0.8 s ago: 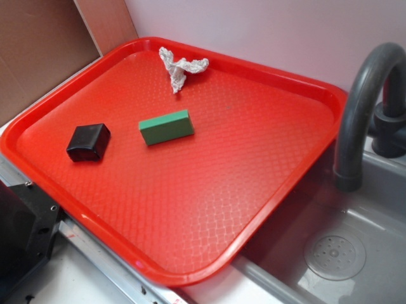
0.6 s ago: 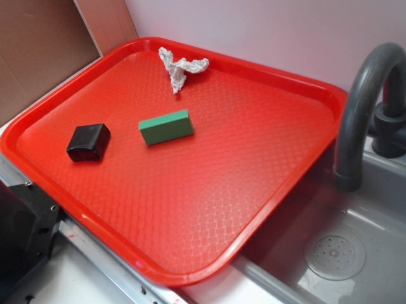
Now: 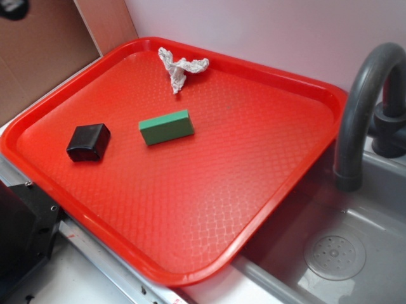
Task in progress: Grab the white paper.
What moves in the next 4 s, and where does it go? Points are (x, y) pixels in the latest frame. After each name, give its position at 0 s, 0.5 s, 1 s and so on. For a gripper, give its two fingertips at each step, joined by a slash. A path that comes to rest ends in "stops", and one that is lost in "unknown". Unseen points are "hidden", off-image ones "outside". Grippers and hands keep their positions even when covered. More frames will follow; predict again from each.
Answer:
crumpled white paper: (181, 68) (181, 68) (181, 68) (180, 69) (178, 72) (176, 74) (170, 74) (155, 66) (105, 25)
robot's right gripper: outside/(20, 13) (62, 20)/(93, 27) (117, 31)/(141, 43) (148, 39)/(172, 53) (170, 53)/(194, 66) (177, 74)/(200, 87) (182, 77)/(194, 84) (165, 83)/(173, 87) (132, 32)/(140, 35)

